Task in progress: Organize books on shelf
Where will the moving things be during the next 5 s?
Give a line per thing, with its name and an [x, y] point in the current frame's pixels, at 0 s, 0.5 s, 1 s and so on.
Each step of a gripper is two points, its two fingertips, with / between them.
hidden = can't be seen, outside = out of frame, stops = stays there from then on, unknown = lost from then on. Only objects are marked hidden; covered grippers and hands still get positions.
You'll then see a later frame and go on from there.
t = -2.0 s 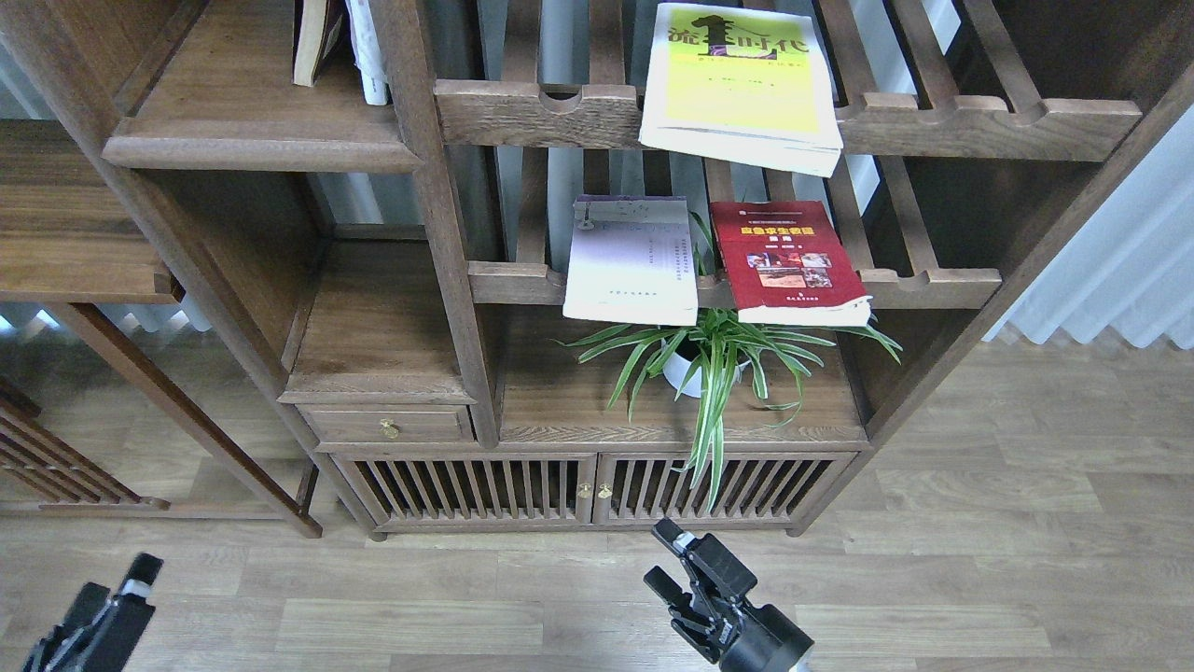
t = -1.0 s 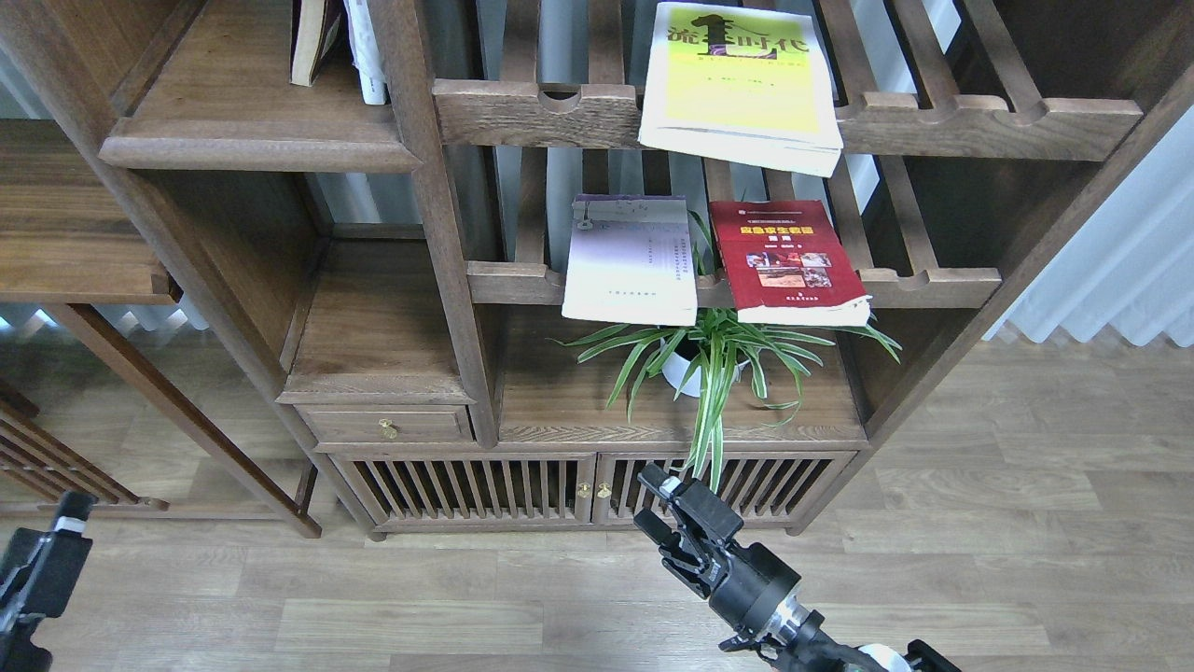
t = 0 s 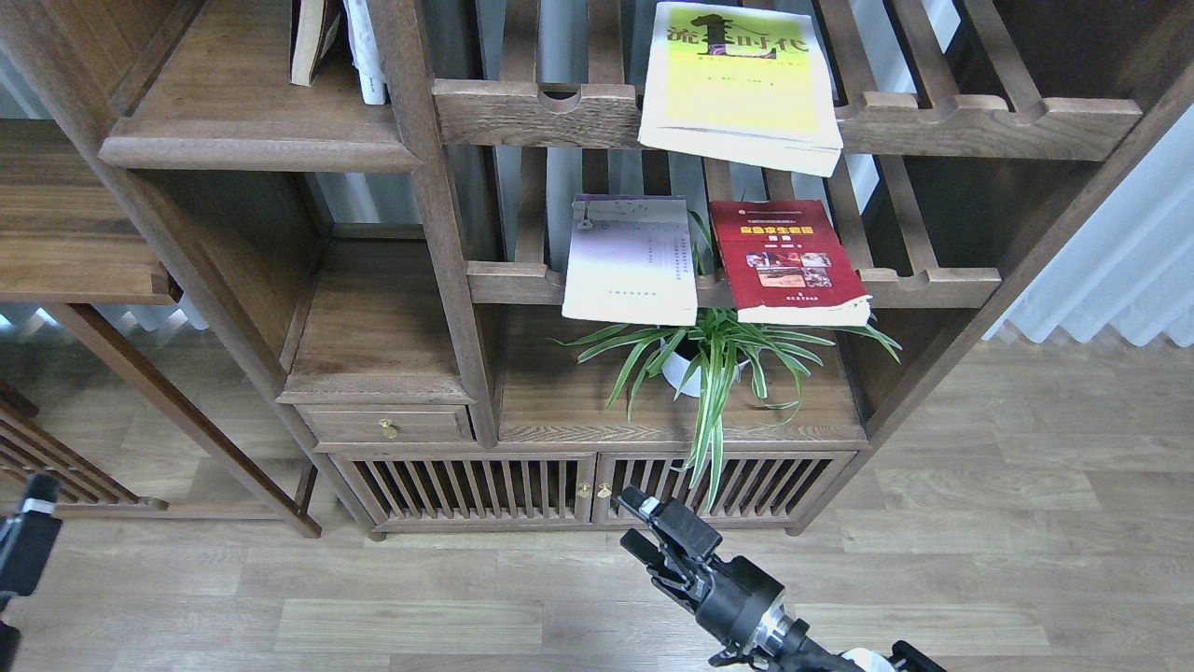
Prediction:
red book: [789, 261] [789, 261] [789, 261] [789, 261] [789, 261] [788, 250] [883, 343] [877, 489] [683, 554] [569, 539] [556, 507]
robot's left gripper: outside/[78, 502] outside/[16, 494] outside outside outside outside outside outside [29, 605]/[115, 642] [37, 575]/[89, 645] [97, 534]/[130, 611]
robot's right gripper: [649, 482]/[595, 537] [732, 364]/[667, 394] [788, 317]/[716, 331] [823, 308]/[749, 312] [813, 301]/[764, 301] [802, 274]/[799, 274] [876, 351]/[873, 350] [957, 582]/[953, 579] [672, 563]/[668, 564] [606, 543]/[602, 545] [598, 506]/[594, 508]

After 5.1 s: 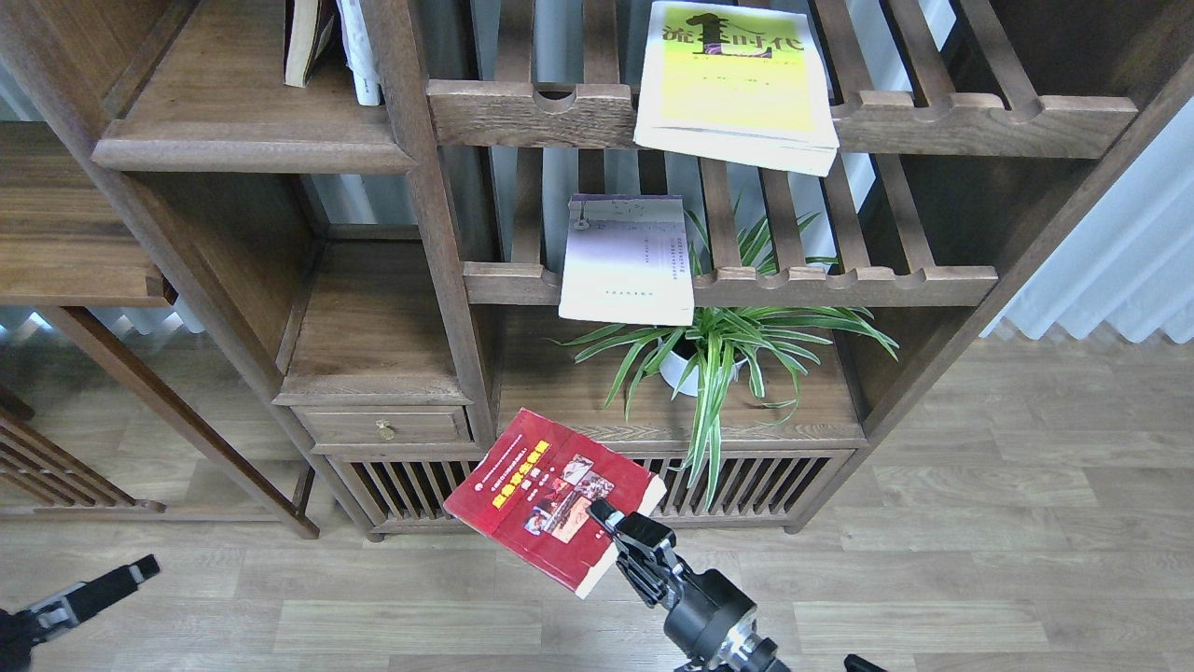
red book: [554, 500] [557, 449] [553, 431] [540, 442] [530, 444] [509, 462] [485, 488] [488, 492] [498, 477] [523, 384] [500, 313]
robot's left gripper: [115, 542]/[149, 618] [282, 431]/[360, 460] [192, 441]/[264, 473] [218, 403]/[298, 437] [250, 457]/[325, 489] [315, 472]/[380, 519] [371, 498]/[430, 552] [405, 469]/[458, 521] [437, 460]/[486, 516] [456, 390]/[509, 445] [454, 350]/[509, 405]
robot's right gripper: [596, 507]/[593, 509] [595, 448]/[591, 451] [589, 454]/[585, 457] [580, 457]/[576, 460] [581, 448]/[577, 451] [543, 487]/[539, 490] [535, 497]/[531, 500] [534, 499]/[530, 502] [555, 466]/[552, 468] [569, 384]/[567, 386] [537, 308]/[535, 310]

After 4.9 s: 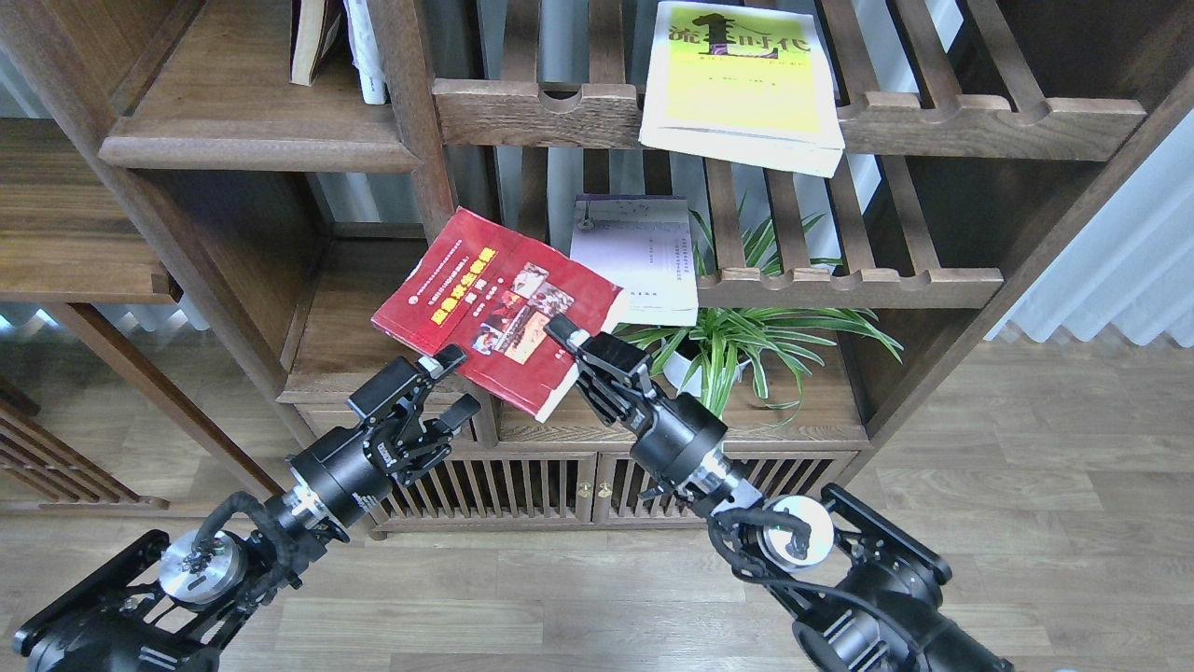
red book: [500, 312] [496, 326] [491, 340] [488, 353] [486, 362] [454, 392] [378, 447] [321, 470] [294, 521] [236, 495] [113, 434]
robot's left gripper: [456, 353]/[511, 408] [454, 333]/[511, 391] [466, 344]/[507, 383] [490, 371]/[495, 376] [496, 380]/[499, 383] [482, 399]/[486, 404] [399, 454]/[402, 458] [333, 488]/[336, 492] [305, 541]/[308, 544] [252, 513]/[255, 515] [102, 458]/[108, 459]
robot's right gripper: [542, 316]/[539, 318] [534, 336]/[531, 339] [536, 351]/[533, 353] [536, 361]/[533, 364] [548, 349]/[521, 374] [577, 346]/[515, 405] [608, 368]/[547, 422] [618, 390]/[559, 440] [641, 410]/[585, 459] [635, 413]/[579, 462] [631, 415]/[575, 465]

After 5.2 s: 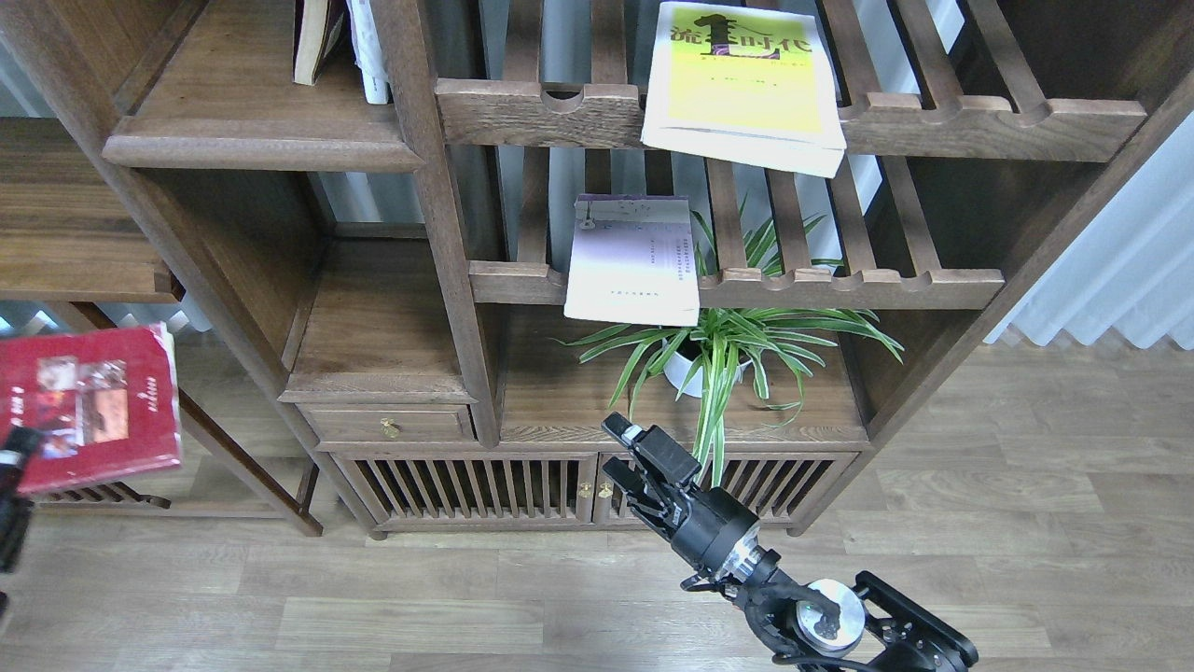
red book: [67, 411] hidden hidden hidden hidden hidden hidden hidden hidden hidden [204, 3]
robot's left gripper: [43, 425]/[50, 426] outside outside outside outside outside outside outside outside outside outside

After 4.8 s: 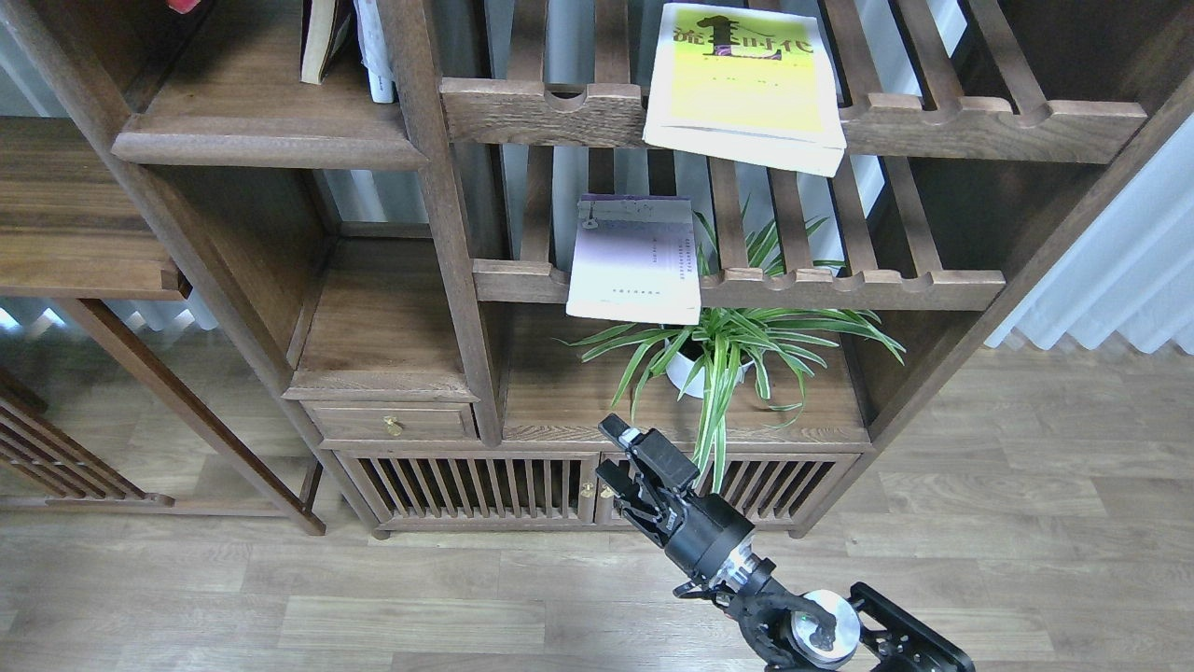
red book: [183, 2] [243, 4] [263, 12] [254, 37] stops
yellow and white book: [741, 86] [741, 86] [741, 86] [741, 86] [741, 86] [741, 86] [741, 85] [746, 77] [751, 84] [786, 141] [750, 266]
robot's left gripper: outside outside outside outside outside outside/[165, 76] [105, 235]/[189, 316] [94, 250]/[178, 329] [101, 262]/[187, 335] [99, 285]/[184, 354] [109, 350]/[190, 411]
robot's right gripper: [627, 417]/[569, 465] [623, 417]/[565, 466] [624, 414]/[565, 463] [613, 395]/[552, 445] [665, 297]/[595, 338] [663, 229]/[587, 273] [702, 134]/[621, 170] [744, 105]/[699, 118] [772, 117]/[769, 117] [851, 251]/[848, 251] [984, 397]/[981, 397]

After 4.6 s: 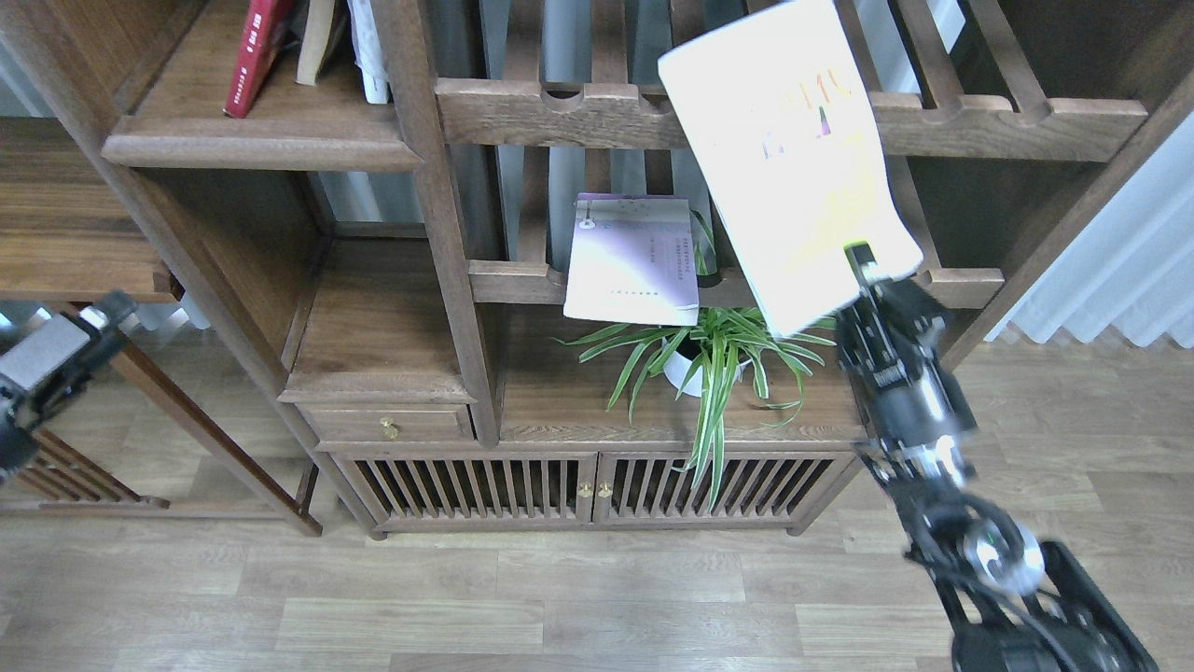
yellow and white book: [789, 164] [741, 291] [692, 418] [637, 528] [571, 578] [546, 611] [549, 632] [534, 645] [490, 659] [202, 663] [168, 627]
robot's left gripper: [111, 305]/[194, 371] [114, 368]/[194, 427] [296, 605]/[362, 634] [393, 635]/[453, 670] [434, 612]/[492, 645] [498, 636]/[539, 660] [493, 641]/[523, 656] [515, 642]/[515, 642] [464, 668]/[464, 668] outside [121, 626]/[122, 627]
robot's right gripper: [879, 297]/[876, 298] [978, 429]/[974, 428] [816, 486]/[814, 486] [715, 515]/[712, 516] [638, 562]/[635, 564] [628, 580]/[624, 582] [615, 612]/[611, 614] [625, 617]/[606, 631] [703, 592]/[644, 636] [722, 530]/[664, 572] [718, 509]/[659, 550]

